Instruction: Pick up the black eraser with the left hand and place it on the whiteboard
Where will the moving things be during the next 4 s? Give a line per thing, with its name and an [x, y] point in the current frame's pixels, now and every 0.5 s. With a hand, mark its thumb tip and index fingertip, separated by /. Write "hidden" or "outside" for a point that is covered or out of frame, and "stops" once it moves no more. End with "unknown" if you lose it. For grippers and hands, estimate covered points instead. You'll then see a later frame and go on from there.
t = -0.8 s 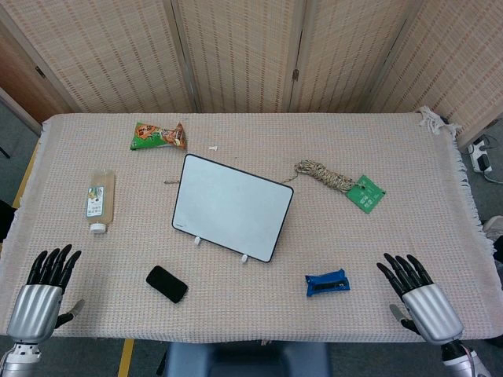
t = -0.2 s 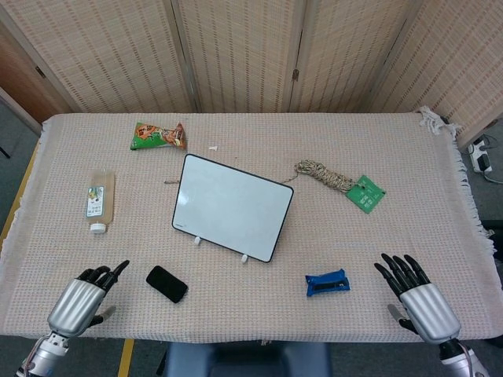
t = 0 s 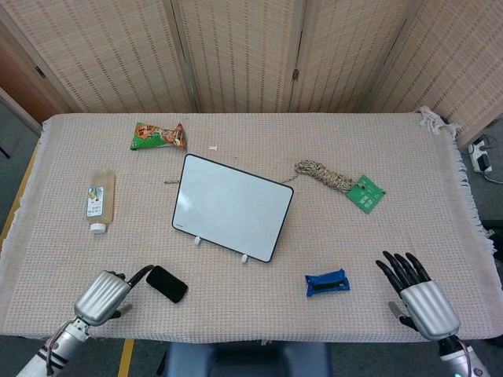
black eraser: [167, 284] [167, 284] [167, 284] [172, 265] [182, 243] [206, 218] [221, 217] [228, 218] [230, 218]
left robot hand: [130, 306]/[152, 266] [149, 294]/[171, 266] [155, 291]/[173, 269] [161, 273]/[174, 249] [172, 252]/[179, 228] [198, 227]/[203, 204] [213, 227]/[219, 204] [220, 230]/[228, 205] [223, 231]/[233, 204]
right robot hand: [390, 303]/[376, 262] [392, 295]/[380, 253] [393, 295]/[382, 252] [394, 293]/[384, 251] [396, 292]/[386, 249] [400, 288]/[391, 246] [404, 286]/[397, 242] stops

